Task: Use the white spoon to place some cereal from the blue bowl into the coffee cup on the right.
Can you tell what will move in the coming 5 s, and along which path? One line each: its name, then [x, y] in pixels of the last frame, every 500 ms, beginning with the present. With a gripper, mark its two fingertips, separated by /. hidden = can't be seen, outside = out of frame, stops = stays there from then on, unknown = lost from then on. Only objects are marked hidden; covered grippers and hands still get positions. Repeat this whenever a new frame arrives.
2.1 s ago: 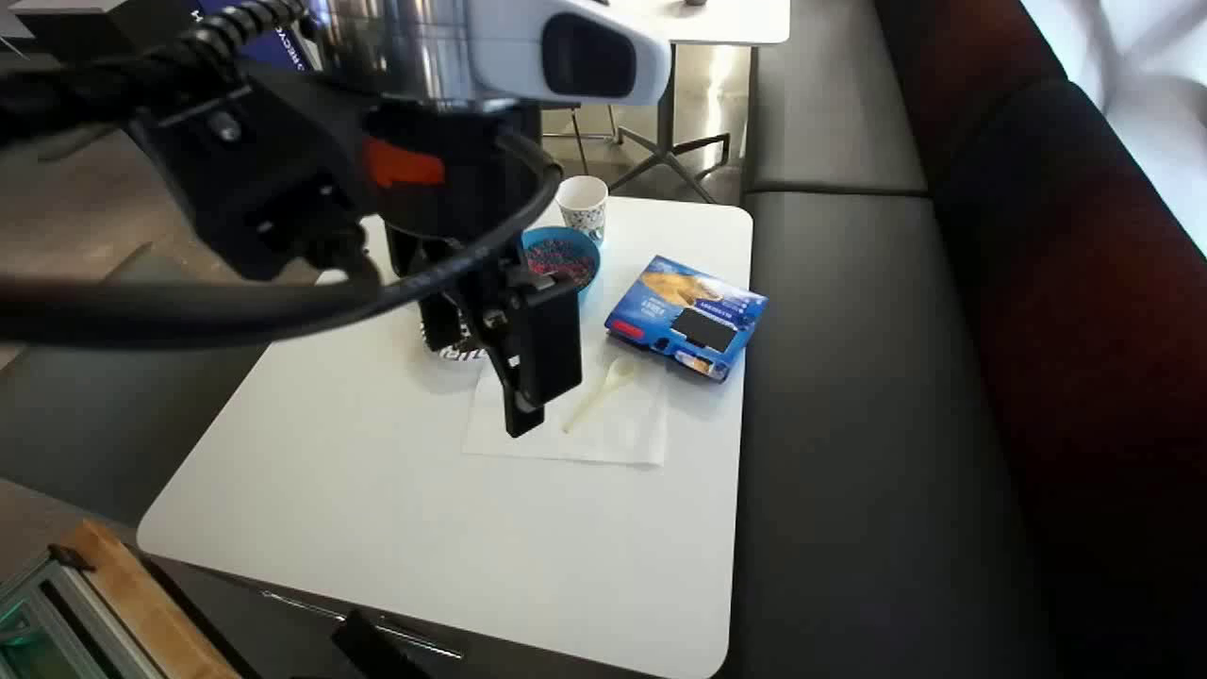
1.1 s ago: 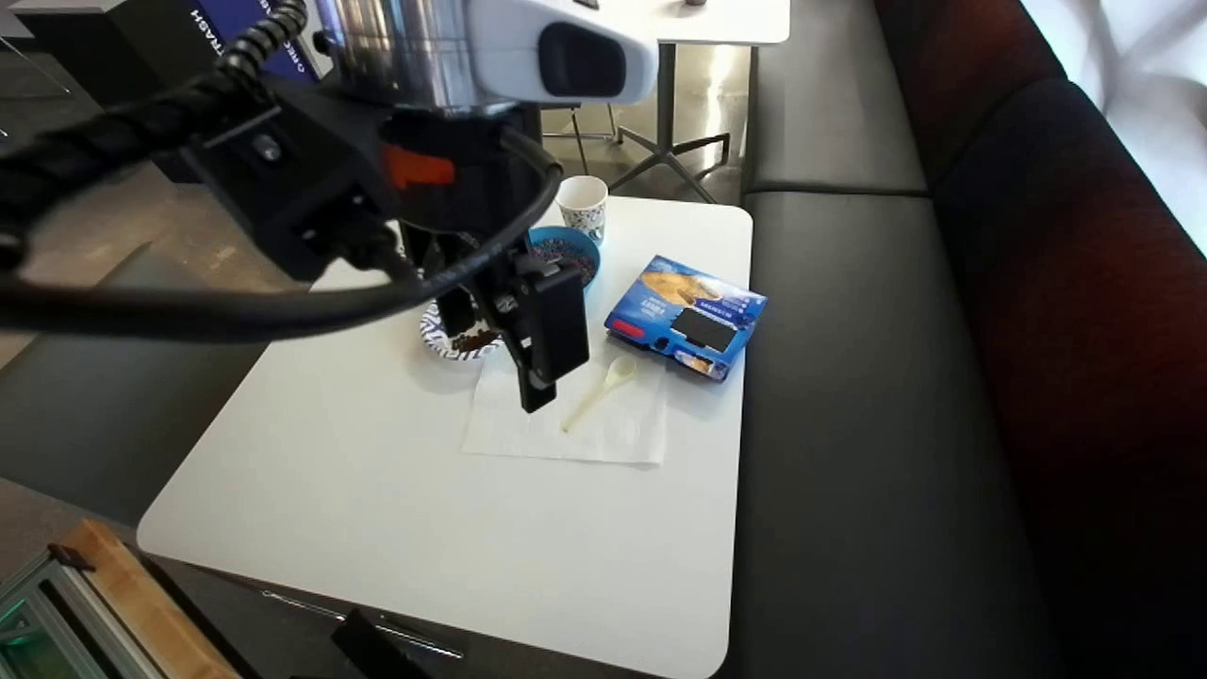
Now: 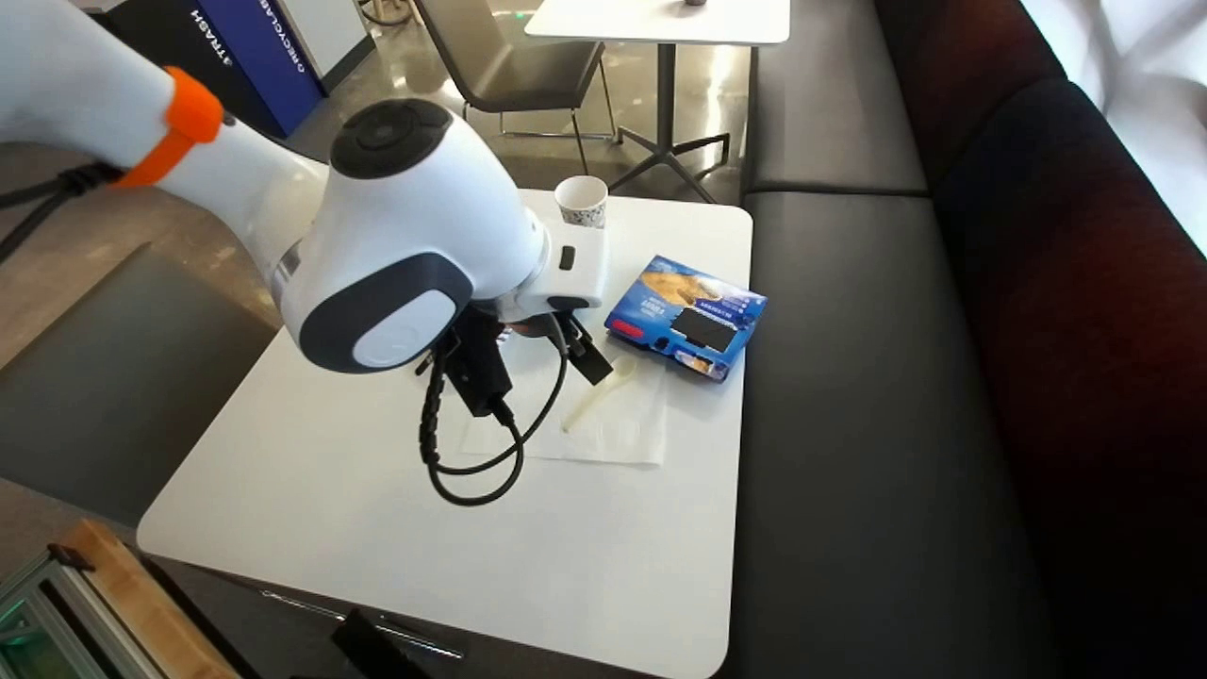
white plastic spoon: [602, 392] [602, 392] [602, 392] [602, 392] [602, 392] [602, 392] [602, 390] [600, 389] [597, 385] [593, 380] [571, 355]
gripper: [598, 370]/[557, 322] [597, 390]/[560, 345] [613, 405]/[576, 361] [615, 397]/[576, 357] [613, 408]/[573, 370] [610, 405]/[583, 379] [607, 396]/[594, 384] [608, 398]/[593, 385] [606, 392]/[597, 384] [602, 385]/[596, 380] [571, 355]/[564, 353]

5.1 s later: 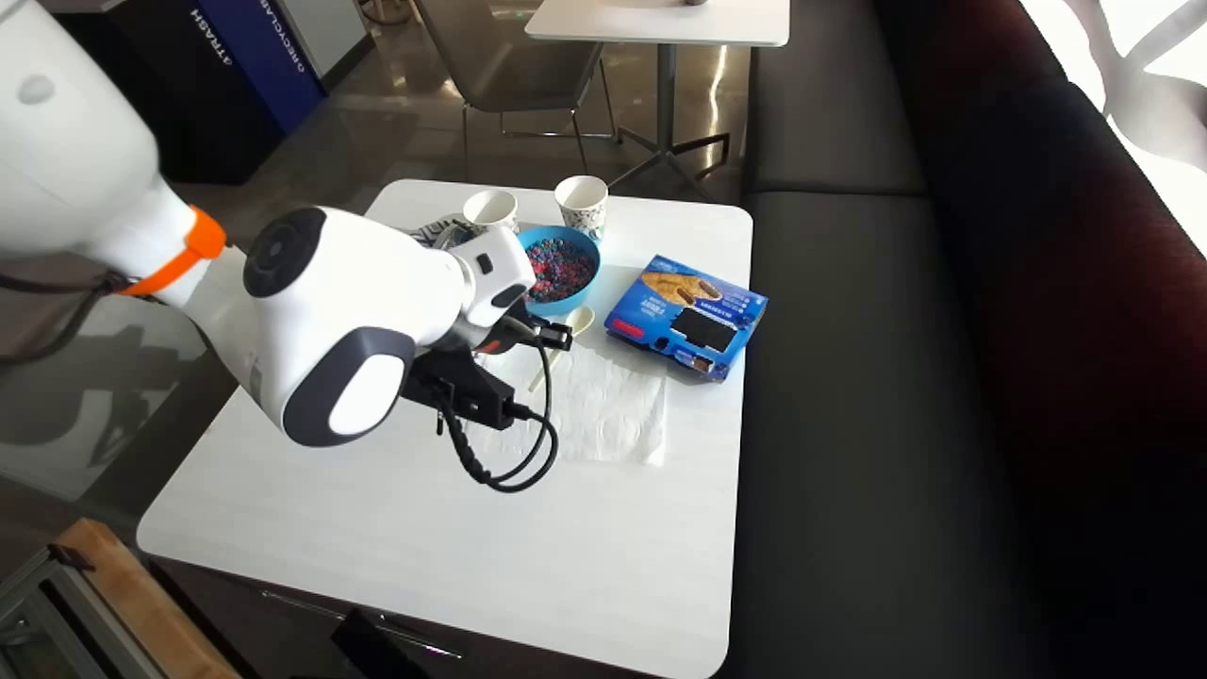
white plastic spoon: [562, 345] [547, 324] [541, 319] [540, 296] [554, 277] stops
gripper: [565, 342]/[557, 341] [551, 319]/[543, 319] [546, 316]/[537, 317] [540, 298]/[532, 301] [566, 282]/[558, 286] [572, 277]/[565, 282] [573, 280]/[567, 285] [565, 277]/[559, 282] stops

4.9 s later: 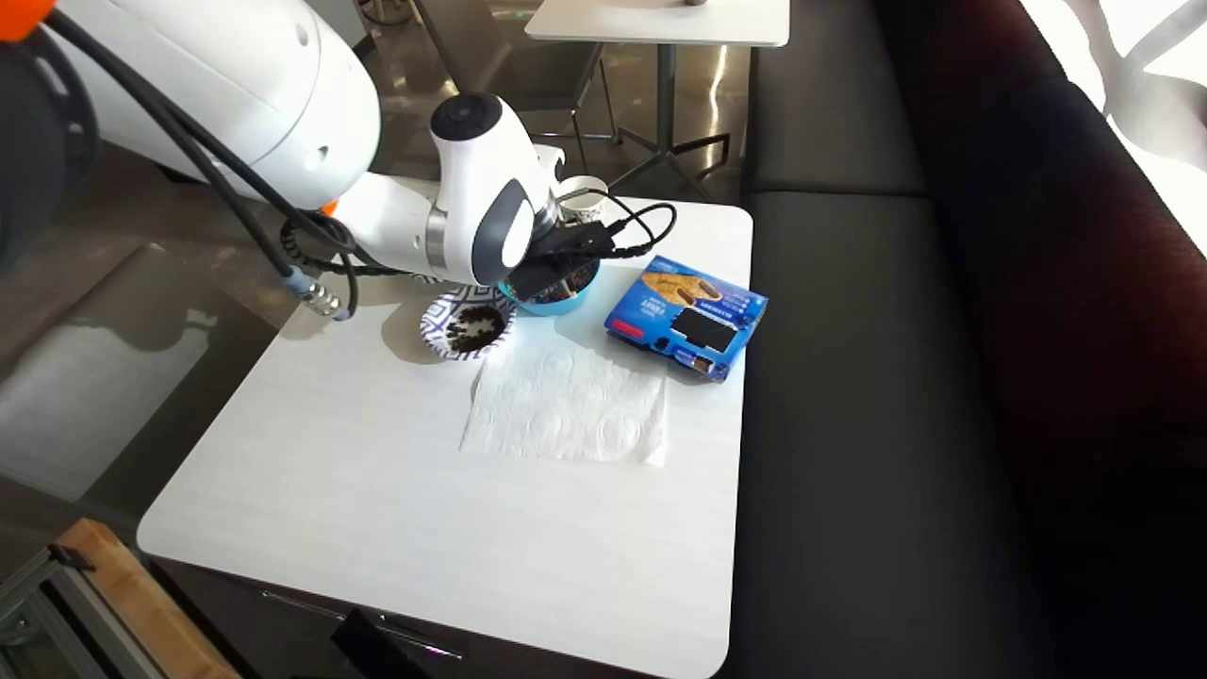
white plastic spoon: [560, 275] [562, 275] [567, 259] [572, 242] [577, 224] [578, 213] [579, 202] [582, 197] stops
gripper: [563, 271]/[556, 275] [557, 267]/[551, 271] [560, 249]/[553, 253] [558, 222]/[551, 226] [578, 209]/[570, 213] [577, 197]/[569, 201] [584, 192]/[577, 196] [591, 195]/[584, 199] [599, 187]/[592, 192] stops

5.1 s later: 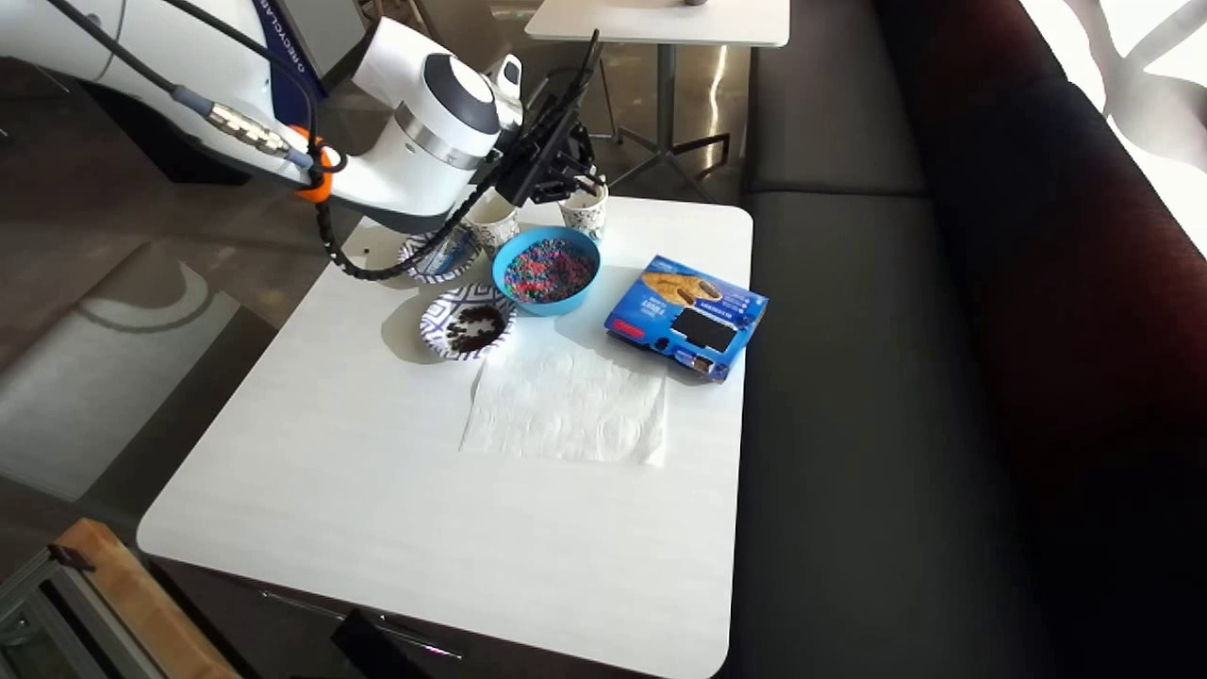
white plastic spoon: [586, 189] [585, 186] [577, 181] [559, 195] [544, 251] [548, 284] [555, 280] stops
gripper: [600, 182]/[596, 189] [599, 177]/[596, 185] [584, 162]/[581, 170] [566, 183]/[562, 190] [549, 246]/[543, 253] [555, 281]/[548, 287] [568, 261]/[562, 266] [567, 270]/[561, 275] [564, 272]/[557, 276] [565, 264]/[547, 275] [558, 204]/[510, 222]

